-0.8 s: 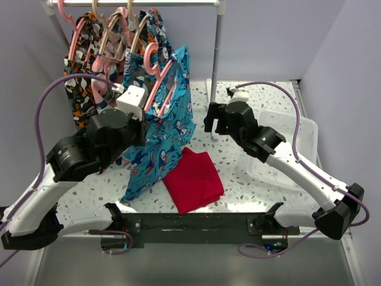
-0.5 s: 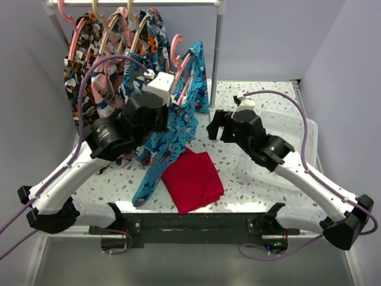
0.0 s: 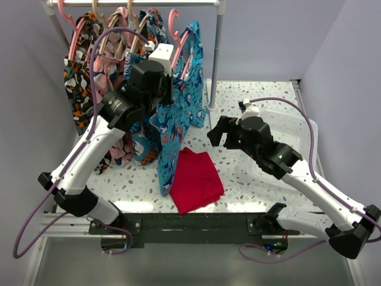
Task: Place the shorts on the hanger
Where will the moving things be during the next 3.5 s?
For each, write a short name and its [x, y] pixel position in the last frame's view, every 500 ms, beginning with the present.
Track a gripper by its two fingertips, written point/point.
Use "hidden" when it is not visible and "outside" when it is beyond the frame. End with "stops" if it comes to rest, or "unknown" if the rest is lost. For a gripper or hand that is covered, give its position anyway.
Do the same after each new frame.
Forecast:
turquoise shark-print shorts: [179, 104] [181, 87] [183, 86] [182, 86] [181, 86] [180, 84] [179, 82] [179, 79]
pink plastic hanger: [180, 49] [176, 35] [182, 34] [181, 34] stops
robot's left gripper: [171, 88]/[173, 88] [169, 69]/[171, 69] [175, 69]/[177, 69] [174, 68]/[176, 68] [161, 70]/[184, 75] [146, 92]/[171, 98] [171, 158]/[190, 169] [175, 171]/[193, 179]
robot's right gripper: [208, 133]/[227, 134] [207, 135]/[225, 136] [207, 136]/[225, 136] [208, 137]/[225, 137] [210, 143]/[228, 143] [211, 147]/[230, 146] [214, 154]/[232, 155] [220, 157]/[237, 160]

